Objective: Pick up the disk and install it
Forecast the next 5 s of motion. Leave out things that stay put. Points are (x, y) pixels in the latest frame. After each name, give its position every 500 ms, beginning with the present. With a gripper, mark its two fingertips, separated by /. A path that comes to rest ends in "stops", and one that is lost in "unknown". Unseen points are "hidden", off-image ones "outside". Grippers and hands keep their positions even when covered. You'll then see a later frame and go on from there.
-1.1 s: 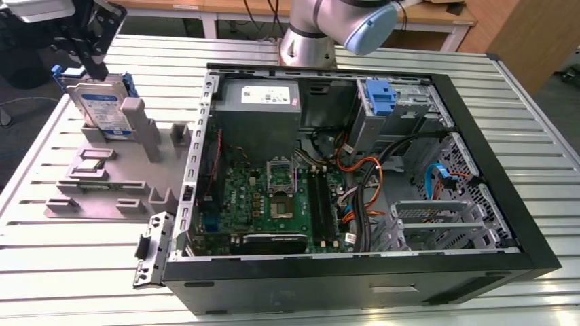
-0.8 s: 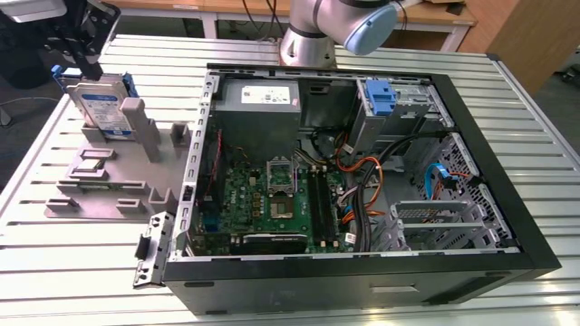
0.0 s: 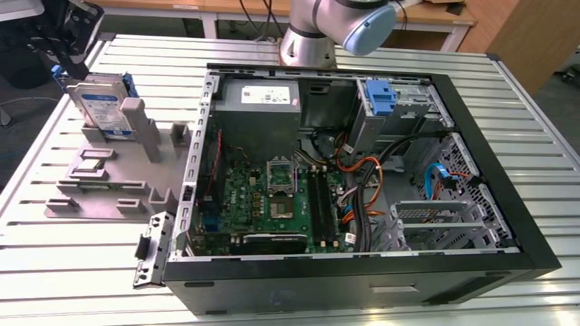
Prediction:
gripper: (84, 75)/(83, 75) (75, 75)/(74, 75) (65, 75)/(65, 75) (58, 75)/(58, 75) (61, 73)/(60, 73) (64, 71)/(63, 71) (66, 69)/(65, 69) (67, 68)/(67, 68) (73, 67)/(73, 67) (79, 68)/(78, 68) (82, 66)/(82, 66)

